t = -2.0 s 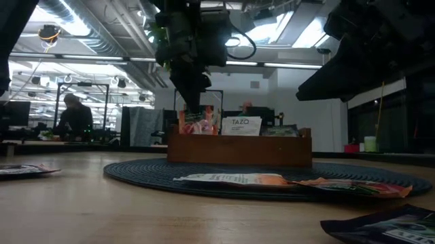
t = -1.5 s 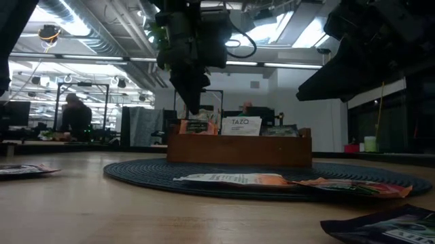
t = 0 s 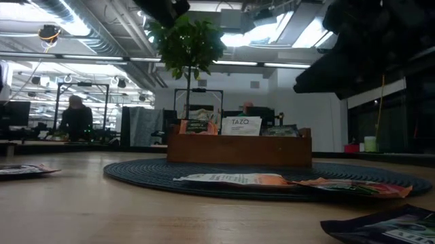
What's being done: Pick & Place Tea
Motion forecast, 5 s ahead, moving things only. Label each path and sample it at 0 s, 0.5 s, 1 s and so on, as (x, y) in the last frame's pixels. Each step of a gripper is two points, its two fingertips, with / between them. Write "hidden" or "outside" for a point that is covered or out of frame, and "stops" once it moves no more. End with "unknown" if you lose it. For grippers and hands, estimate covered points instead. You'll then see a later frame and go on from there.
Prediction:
white and orange tea packet: (235, 180) (235, 180) (235, 180) (235, 180) (235, 180) (236, 175) (237, 171) (237, 170) (236, 172) (232, 166) (228, 158)
robot's left gripper: (170, 27)/(170, 27) (154, 11)/(154, 11) (158, 35)/(157, 32) (149, 98)/(144, 91) (155, 103)/(150, 94) (168, 106)/(167, 97) (171, 138)/(176, 121) (195, 179)/(213, 157) (190, 177)/(199, 162) (198, 166)/(198, 165) (187, 150)/(187, 150)
robot's right gripper: (297, 81)/(295, 87) (298, 37)/(297, 38) (284, 94)/(284, 95) (286, 175)/(286, 175) (282, 178)/(282, 178) (290, 191)/(290, 191) (291, 192)/(291, 192) (291, 192)/(291, 192) (289, 191)/(289, 191) (286, 189)/(286, 189) (270, 158)/(270, 159)

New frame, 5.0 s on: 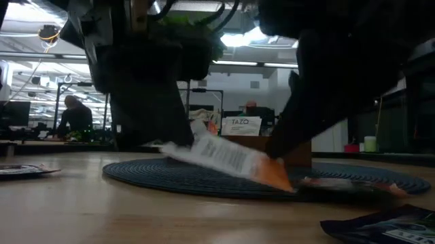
white and orange tea packet: (228, 158) (184, 68) (181, 58) (200, 73) (218, 84) (236, 94) (232, 106) (228, 119) (227, 128) (226, 134) hidden
robot's left gripper: (187, 150)/(187, 150) (150, 59)/(150, 59) (148, 61)/(148, 61) (178, 69)/(178, 69) (202, 84)/(202, 84) (219, 83)/(219, 83) (216, 97)/(216, 97) (214, 107)/(214, 107) (217, 108)/(216, 108) (222, 98)/(217, 101) (212, 41)/(212, 41)
robot's right gripper: (270, 158)/(270, 159) (300, 88)/(300, 88) (294, 65)/(294, 66) (314, 101)/(314, 102) (305, 75)/(304, 77) (306, 77)/(305, 78) (300, 85)/(299, 85) (296, 88)/(295, 89) (296, 90)/(295, 91) (296, 92)/(296, 92) (296, 84)/(295, 85)

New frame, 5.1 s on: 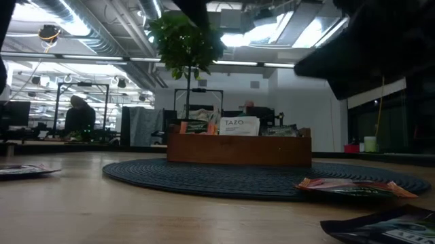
orange-red fruit tea packet: (355, 188) (355, 188) (355, 188) (354, 187) (353, 187) (341, 186) (311, 182) (278, 179) (274, 178) (268, 176) (268, 176)
round blue woven placemat: (266, 179) (266, 179) (266, 179) (266, 179) (266, 179) (266, 179) (265, 179) (258, 178) (256, 176) (252, 175) (252, 175)
robot's left gripper: (207, 32)/(207, 32) (163, 23)/(163, 23) (107, 34)/(107, 34) (142, 54)/(141, 54) (173, 78)/(172, 78) (185, 81)/(183, 81) (200, 76)/(199, 76) (203, 74)/(202, 74) (203, 71)/(193, 74) (218, 130)/(202, 150) (233, 161)/(216, 182)
robot's right gripper: (297, 71)/(296, 72) (288, 52)/(288, 53) (277, 19)/(276, 21) (361, 113)/(360, 113) (355, 163)/(355, 163) (348, 187)/(348, 187) (322, 180)/(322, 180) (294, 180)/(294, 181) (290, 179)/(290, 179) (285, 178)/(285, 178) (285, 178)/(285, 178)

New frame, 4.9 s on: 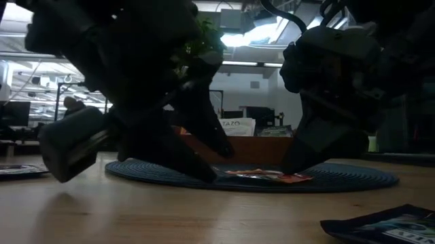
orange-red fruit tea packet: (268, 176) (267, 175) (265, 173) (263, 162) (262, 152) (260, 141) (201, 73) (159, 15) (156, 22) (166, 31) (176, 37)
robot's left gripper: (231, 159)/(214, 180) (238, 159)/(223, 180) (239, 160)/(227, 175) (234, 165)/(231, 169) (232, 169)/(232, 169) (228, 114)/(227, 114) (172, 47)/(172, 47) outside outside (141, 2)/(141, 2) (148, 8)/(148, 9)
robot's right gripper: (285, 178)/(285, 178) (284, 178)/(285, 178) (285, 178)/(285, 178) (285, 178)/(285, 178) (283, 176)/(283, 176) (273, 122)/(274, 126) (256, 76)/(255, 81) (224, 32)/(224, 39) (214, 3)/(205, 38) outside/(187, 28) (188, 21)/(177, 52)

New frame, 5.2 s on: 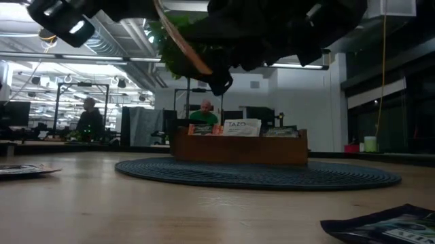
orange-red fruit tea packet: (178, 38) (184, 57) (190, 71) (188, 82) (186, 92) (197, 70) (206, 43) (211, 33) stops
robot's left gripper: (157, 16)/(157, 16) (159, 42)/(159, 42) (164, 53)/(164, 53) (197, 17)/(194, 18) (170, 23)/(168, 25) (145, 23)/(145, 23) (160, 13)/(159, 13) (180, 3)/outside (191, 30)/(187, 25) (193, 37)/(191, 33) (195, 28)/(194, 25)
robot's right gripper: (182, 35)/(171, 67) (178, 40)/(167, 68) (174, 56)/(171, 64) (175, 61)/(175, 61) (173, 78)/(173, 78) (188, 57)/(188, 57) (200, 37)/(200, 37) (208, 19)/(208, 19) stops

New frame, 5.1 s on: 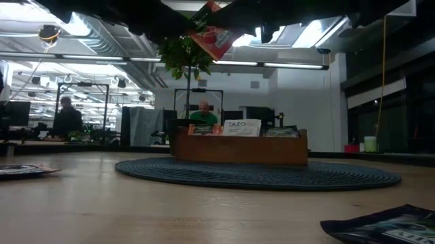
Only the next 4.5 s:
orange-red fruit tea packet: (213, 32) (207, 33) (201, 40) (197, 77) (201, 107) (201, 118) (201, 126) (200, 129) stops
robot's left gripper: (195, 28)/(194, 26) (192, 33)/(192, 33) (180, 34)/(180, 34) (181, 71)/(181, 71) (189, 99)/(189, 99) (189, 109)/(189, 109) (189, 116)/(189, 116) (195, 113)/(192, 113) (207, 82)/(205, 82) (197, 41)/(197, 41)
robot's right gripper: (210, 18)/(210, 18) (209, 16)/(211, 19) (222, 15)/(227, 27) (233, 41)/(233, 41) (233, 46)/(233, 47) (232, 51)/(233, 52) (233, 52)/(233, 53) (234, 54)/(234, 54) stops

